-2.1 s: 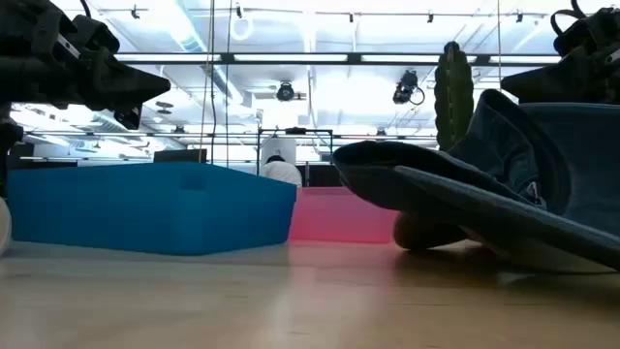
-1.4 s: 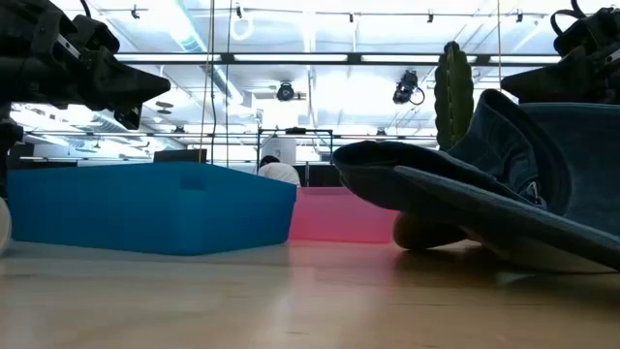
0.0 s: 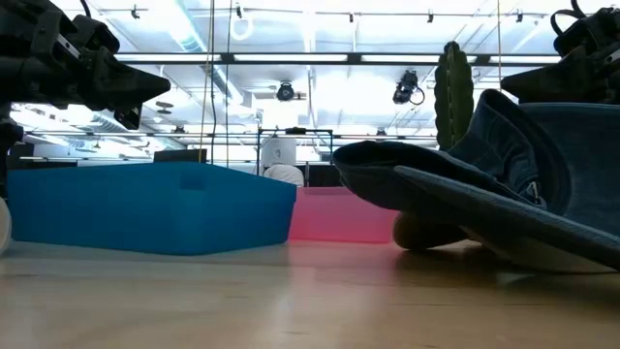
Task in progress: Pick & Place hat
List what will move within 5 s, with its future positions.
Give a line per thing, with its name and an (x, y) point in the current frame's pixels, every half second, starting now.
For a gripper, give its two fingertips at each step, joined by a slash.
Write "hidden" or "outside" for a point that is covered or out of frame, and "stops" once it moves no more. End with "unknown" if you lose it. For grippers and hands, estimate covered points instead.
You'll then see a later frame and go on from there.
robot's left gripper: (170, 88)/(169, 86) (170, 88)/(169, 86) (170, 87)/(169, 86) (170, 87)/(169, 86) (167, 29)/(166, 27) outside outside outside outside outside outside
robot's right gripper: (502, 84)/(500, 86) (502, 84)/(500, 86) (502, 84)/(500, 86) (502, 51)/(500, 52) outside/(514, 2) outside outside outside outside outside (511, 14)/(526, 32)

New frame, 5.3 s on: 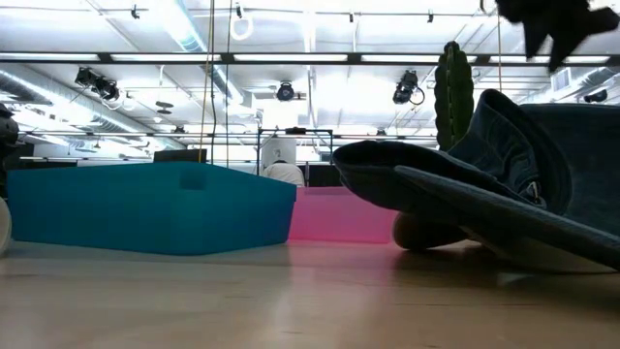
blue denim cap: hidden hidden hidden hidden hidden hidden (506, 97) (469, 50) (414, 18) (361, 16) (324, 37)
robot's right gripper: (531, 64)/(553, 75) (533, 122)/(576, 130) (543, 200)/(599, 207) (564, 245)/(616, 252) (570, 237)/(572, 237) (534, 154)/(534, 154) (504, 98)/(504, 98) (454, 8)/(454, 8) outside (363, 12)/(363, 12) (346, 30)/(346, 30)

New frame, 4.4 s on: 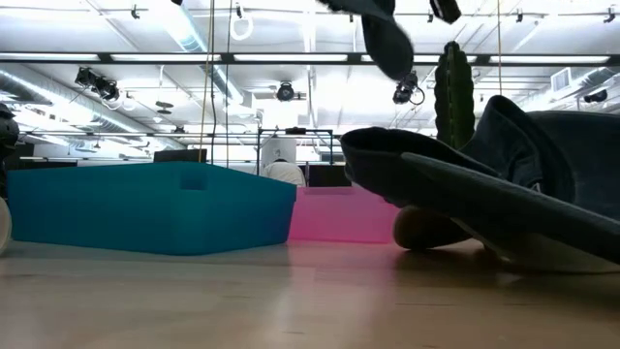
blue denim cap: (370, 15) (323, 24) (329, 87) (347, 128) (355, 150) (355, 170) (357, 185) (361, 193) (364, 201) (366, 208) (366, 208)
robot's right gripper: (369, 3)/(369, 3) (343, 18)/(343, 18) (346, 81)/(346, 81) (358, 107)/(358, 107) (369, 120)/(369, 120) (356, 150)/(356, 150) (364, 154)/(365, 154) (361, 168)/(361, 168) (367, 172)/(368, 172) (370, 187)/(370, 187) (359, 180)/(376, 184)

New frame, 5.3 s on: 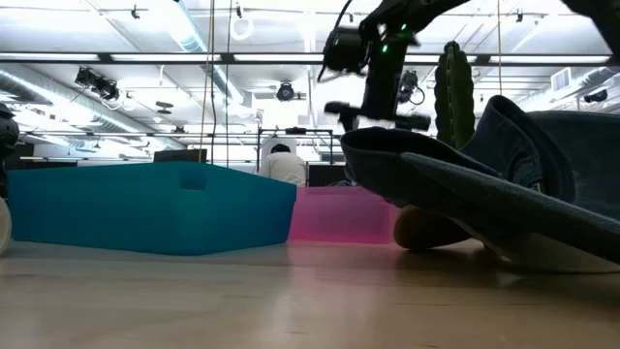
tan baseball cap: (513, 229) (513, 229) (513, 229) (513, 229) (513, 229) (513, 229) (514, 229) (517, 229) (520, 229) hidden (547, 92)
dark denim cap with metal buckle: (507, 177) (507, 177) (507, 177) (507, 177) (507, 177) (506, 178) (507, 178) (512, 177) (517, 177) (520, 191) (519, 203)
robot's right gripper: (353, 152)/(383, 159) (365, 71)/(392, 88) (474, 21)/(486, 43) (554, 46)/(537, 66) (618, 95)/(566, 113) (601, 142)/(545, 151) (588, 195)/(537, 195) (581, 243)/(549, 236) (558, 255)/(556, 255) (560, 153)/(560, 153) (525, 54)/(525, 54)

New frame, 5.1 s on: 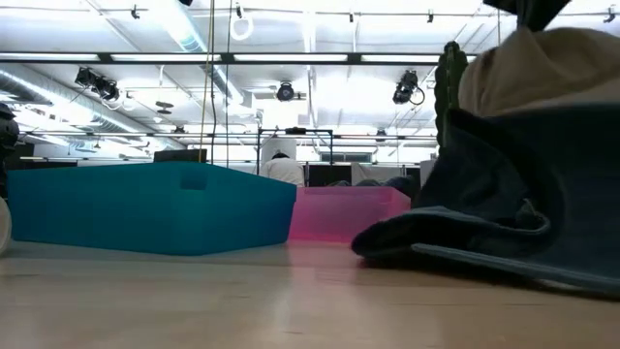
tan baseball cap: (547, 92) (499, 29) (405, 3) (362, 28) (346, 29) (329, 30) (325, 30) (321, 30) (317, 30) (253, 48) (205, 64)
dark denim cap with metal buckle: (518, 205) (506, 219) stops
robot's left gripper: outside outside outside outside (314, 8)/outside (312, 15)/outside (313, 15)/outside outside (305, 12)/(305, 12) (243, 28)/(243, 27) (200, 53)/(201, 52)
robot's right gripper: (525, 44)/(525, 44) outside outside outside (349, 5)/(349, 5) outside outside outside outside outside/(367, 3) outside/(368, 3)

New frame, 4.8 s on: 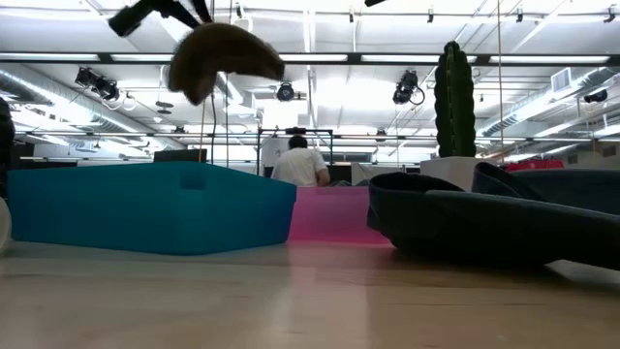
tan baseball cap: (224, 58) (176, 74) (190, 66) (205, 58) (208, 78) (194, 115) (208, 143) (216, 124) (217, 98) (200, 109) (184, 142)
robot's left gripper: (218, 42)/(218, 41) (189, 62)/(190, 62) (222, 16)/(223, 16) (209, 22)/(208, 22) (214, 54)/(213, 54) (203, 90)/(203, 89) (218, 114)/(217, 114) (223, 110)/(223, 109) (247, 50)/(247, 49) (188, 88)/(188, 87) (184, 133)/(183, 132)

